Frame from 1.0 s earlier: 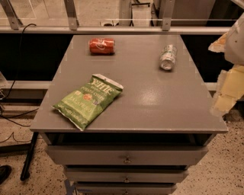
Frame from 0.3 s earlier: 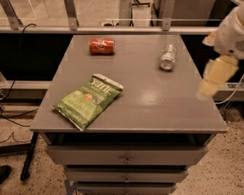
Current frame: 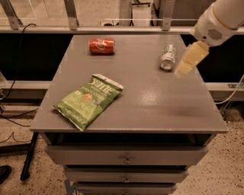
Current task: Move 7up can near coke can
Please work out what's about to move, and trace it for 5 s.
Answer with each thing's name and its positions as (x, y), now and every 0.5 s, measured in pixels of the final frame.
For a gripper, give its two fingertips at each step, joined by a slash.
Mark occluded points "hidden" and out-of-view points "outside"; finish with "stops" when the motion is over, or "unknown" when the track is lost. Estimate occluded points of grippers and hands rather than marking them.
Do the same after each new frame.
silver 7up can: (168, 57) (168, 57) (168, 57) (168, 57) (168, 57) (168, 57) (167, 57) (162, 55) (151, 48) (137, 47) (127, 50)
robot gripper: (178, 75)/(190, 32) (159, 63)/(178, 32) (150, 57)/(175, 34) (147, 55)/(182, 39) (147, 55)/(187, 43) (150, 58)/(185, 49) (157, 58)/(177, 52) (153, 56)/(169, 50) (143, 51)/(155, 44) (130, 51)/(140, 43) (119, 54)/(129, 45)

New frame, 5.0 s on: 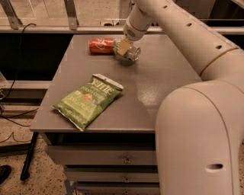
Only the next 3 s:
robot gripper: (119, 54)/(129, 45) (118, 56)/(127, 46) (117, 58)/(125, 47) (118, 59)/(128, 41) (119, 61)/(130, 35) (141, 60)/(153, 31) (163, 60)/(177, 26)

